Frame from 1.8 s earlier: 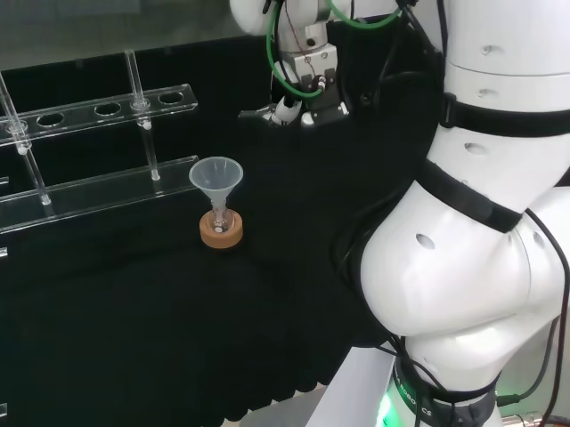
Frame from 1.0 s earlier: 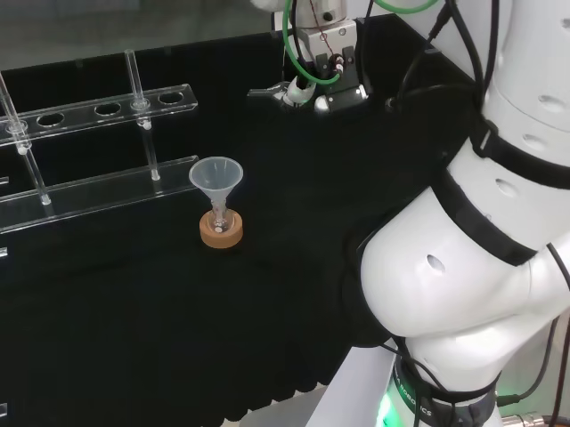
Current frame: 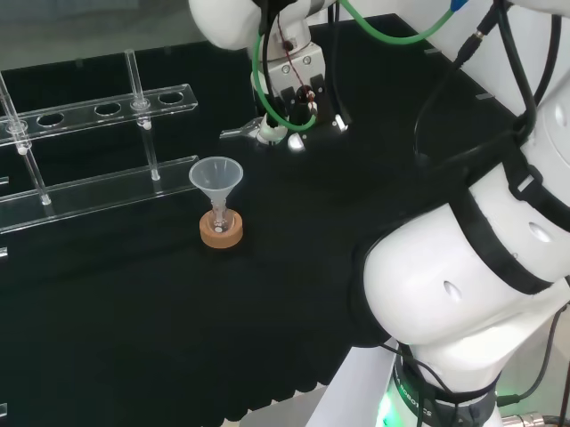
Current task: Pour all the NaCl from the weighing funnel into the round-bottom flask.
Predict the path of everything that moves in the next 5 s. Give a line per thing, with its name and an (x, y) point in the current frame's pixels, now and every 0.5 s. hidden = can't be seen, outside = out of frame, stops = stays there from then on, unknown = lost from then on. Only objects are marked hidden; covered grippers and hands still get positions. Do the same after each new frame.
clear glass weighing funnel: (248, 131) (248, 137) (248, 143) (248, 149) (248, 149) (248, 150) (246, 152) (244, 154) (241, 155) stops
robot's hand: (272, 142) (271, 153) (274, 156) (271, 154) (272, 153) (274, 151) (274, 151) (273, 152) (270, 150) (270, 150) (262, 148)

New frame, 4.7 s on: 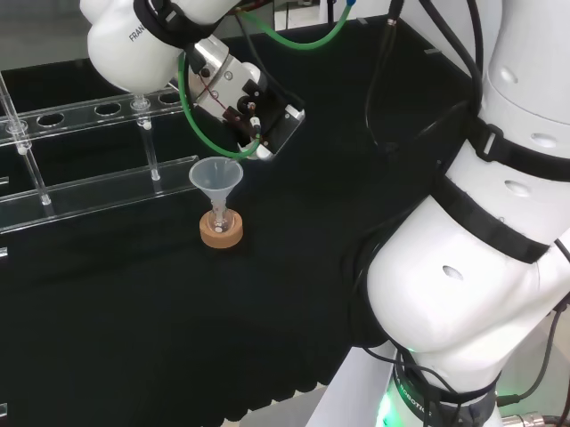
robot's hand: (269, 149) (254, 139) (250, 123) (271, 142) (263, 144) (257, 144) (256, 142) (253, 142) (250, 140) (244, 138) (245, 134)

